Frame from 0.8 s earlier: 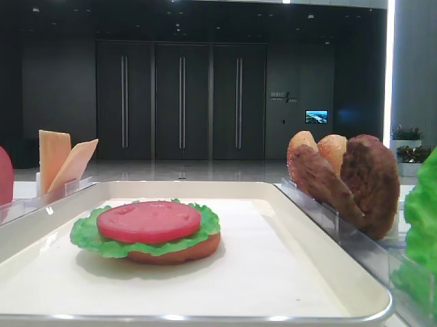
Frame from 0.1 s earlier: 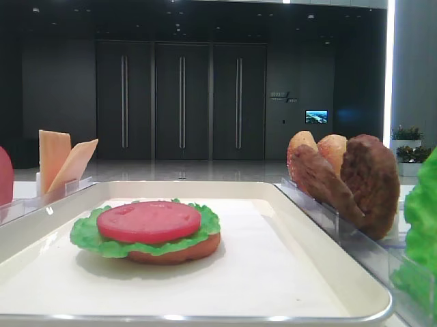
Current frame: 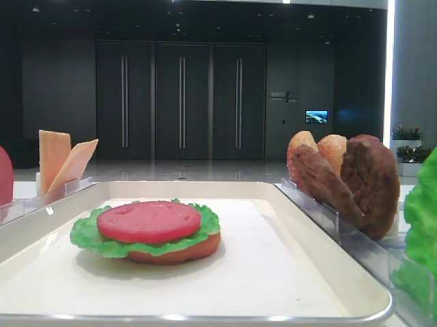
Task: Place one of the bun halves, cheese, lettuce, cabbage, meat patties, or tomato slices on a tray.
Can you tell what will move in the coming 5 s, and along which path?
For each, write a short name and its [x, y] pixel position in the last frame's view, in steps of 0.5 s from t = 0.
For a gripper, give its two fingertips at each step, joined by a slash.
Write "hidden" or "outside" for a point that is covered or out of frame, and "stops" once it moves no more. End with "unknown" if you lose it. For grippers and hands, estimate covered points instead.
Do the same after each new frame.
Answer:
brown meat patty: [327, 187] [327, 187] [327, 187] [327, 187] [327, 187] [327, 187] [327, 187] [331, 185] [307, 127] [129, 85] [117, 128]
robot's right gripper: outside outside outside [420, 72]/outside [289, 109]/[317, 108] [280, 139]/[316, 136] [277, 148]/[315, 144] [299, 176]/[321, 172] [299, 118]/[308, 117] [131, 66]/[141, 74] [119, 114]/[129, 122]

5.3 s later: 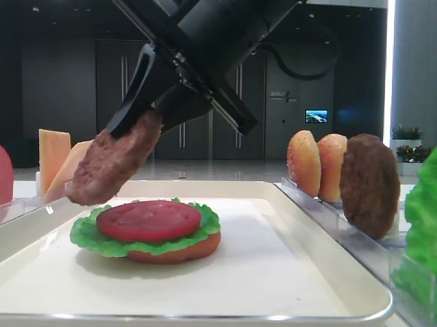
brown meat patty: [115, 159] [121, 163] [129, 181] [140, 193] [150, 206] stops
robot's right gripper: [122, 133]/[132, 141] [127, 140]/[137, 147] [140, 154]/[149, 160] [144, 155]/[180, 173] [209, 104]/[245, 115] [392, 119]/[426, 118] outside outside stops

